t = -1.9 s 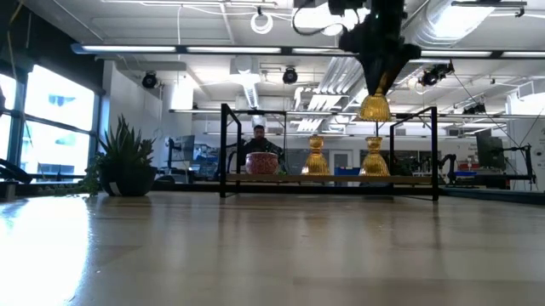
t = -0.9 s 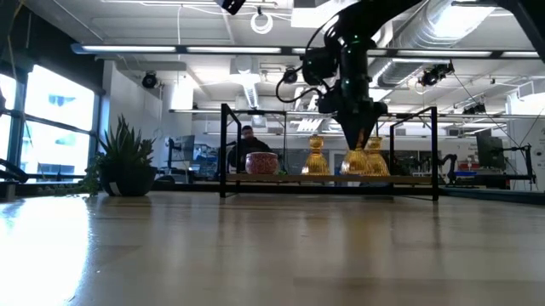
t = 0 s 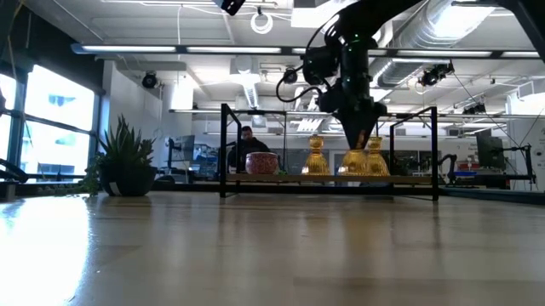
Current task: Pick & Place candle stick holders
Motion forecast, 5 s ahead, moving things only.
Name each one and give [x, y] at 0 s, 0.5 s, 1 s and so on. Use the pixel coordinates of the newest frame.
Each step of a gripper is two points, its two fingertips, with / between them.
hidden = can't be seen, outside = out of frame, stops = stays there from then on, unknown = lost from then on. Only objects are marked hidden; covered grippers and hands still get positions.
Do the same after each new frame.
amber glass candlestick holder: [316, 156] [316, 156] [316, 156] [316, 156] [316, 156] [316, 156] [316, 156] [316, 156] [319, 156] [326, 156] [331, 156]
robot's right gripper: [354, 149]/[362, 149] [360, 149]/[367, 148] [361, 148]/[368, 147] [360, 149]/[368, 147] [357, 148]/[365, 144] [341, 131]/[348, 126] [285, 90]/[295, 93] [284, 114]/[294, 118] [287, 138]/[298, 140] [299, 143]/[310, 144] [315, 147]/[326, 145]

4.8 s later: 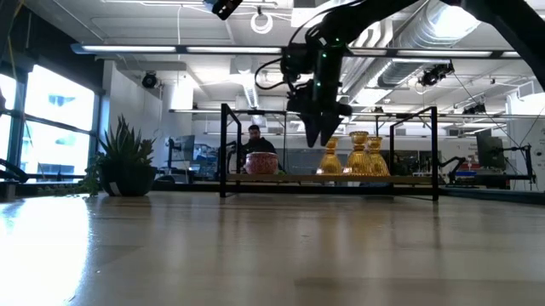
robot's left gripper: outside outside outside outside outside [210, 29]/outside [218, 34]/outside [217, 42]/outside [214, 76]/[188, 40] [259, 82]/[242, 65] [299, 57]/[289, 47]
robot's right gripper: [310, 146]/[321, 145] [315, 147]/[327, 145] [316, 77]/[324, 82] [399, 17]/[415, 29] outside outside outside outside outside outside outside

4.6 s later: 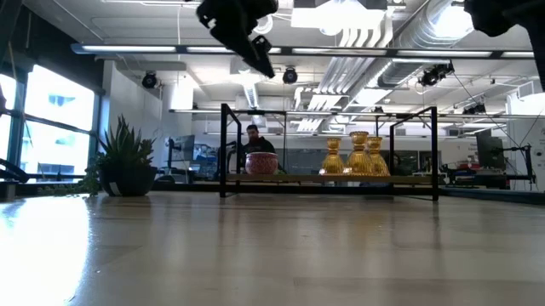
robot's left gripper: [270, 77]/[254, 63] [302, 55]/[292, 45] [303, 54]/[294, 44] [308, 62]/[304, 42] [247, 95]/[236, 66] [241, 99]/[231, 73] [265, 93]/[257, 70] [287, 83]/[283, 61] [287, 83]/[283, 61] [287, 83]/[283, 61] [292, 80]/[289, 58]
robot's right gripper: outside outside outside outside outside outside outside outside [535, 183]/outside outside [543, 198]/outside

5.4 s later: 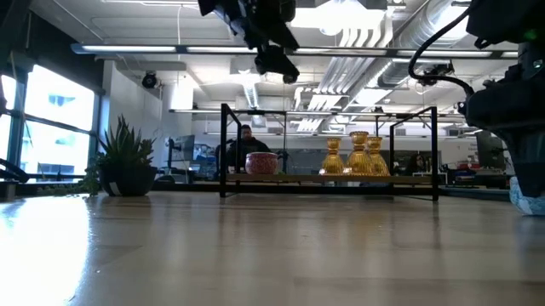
blue patterned ceramic pot: [536, 195] [477, 143] [405, 71] [388, 49] [382, 44] [379, 42] [378, 44] stops
robot's left gripper: [297, 75]/[295, 51] outside outside [279, 1]/outside [284, 3]/outside [286, 13]/outside [302, 58]/[301, 52] [319, 33]/[312, 24] [348, 42]/[343, 36] [355, 38]/[352, 29] [360, 41]/[358, 32]
robot's right gripper: [536, 198]/outside [470, 152]/[487, 161] [391, 57]/[398, 71] [374, 40]/[379, 51] [372, 38]/[376, 49] [372, 38]/[377, 50] [371, 42]/[375, 54] stops

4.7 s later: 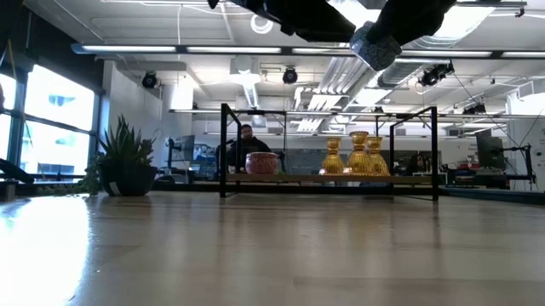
blue patterned ceramic pot: [376, 46] [376, 46] [377, 47] [378, 44] [380, 43] [380, 43] [380, 42] [381, 40] [383, 35] stops
robot's left gripper: [355, 39]/[353, 30] [364, 49]/[362, 40] [372, 48]/[371, 38] [372, 60]/[368, 51] [379, 56]/[376, 46] [384, 55]/[383, 43] [390, 50]/[391, 40] [388, 53]/[390, 45] [393, 44]/[393, 32] [395, 39]/[393, 25] [396, 40]/[396, 32]

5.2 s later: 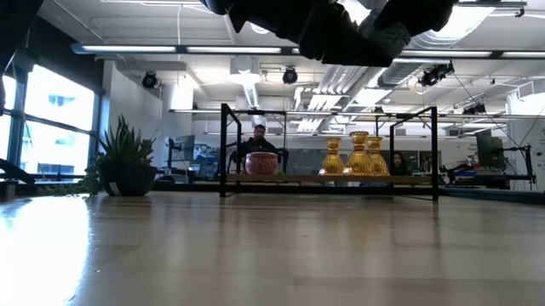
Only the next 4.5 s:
blue patterned ceramic pot: [385, 33] [385, 33] [385, 33] [391, 36] [395, 37] [395, 29] [394, 18] hidden hidden hidden
robot's left gripper: [397, 40]/[398, 39] [399, 37]/[403, 27] [400, 35]/[406, 19] [410, 41]/[419, 25] [409, 42]/[418, 26] [410, 39]/[419, 23] [415, 11]/outside outside outside outside
robot's right gripper: [371, 44]/[374, 57] [370, 44]/[374, 56] [369, 43]/[374, 56] [374, 47]/[378, 60] [374, 45]/[378, 60] [364, 34]/[366, 49] outside/[359, 9] outside outside outside

